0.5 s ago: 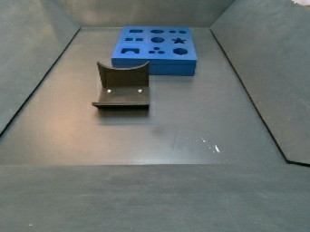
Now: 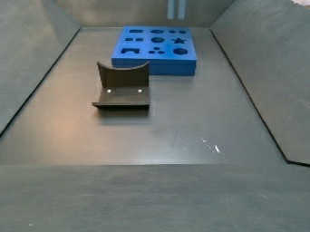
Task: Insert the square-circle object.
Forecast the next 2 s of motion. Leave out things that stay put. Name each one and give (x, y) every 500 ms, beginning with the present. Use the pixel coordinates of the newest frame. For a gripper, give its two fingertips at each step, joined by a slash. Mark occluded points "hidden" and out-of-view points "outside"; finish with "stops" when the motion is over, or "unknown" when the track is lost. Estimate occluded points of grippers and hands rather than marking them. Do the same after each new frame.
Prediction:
light blue square-circle peg: (176, 8) (177, 12) (177, 14) (179, 16) (183, 17)
robot gripper: outside outside (167, 3)/(187, 2) (169, 6)/(190, 5) (173, 10)/(194, 10)

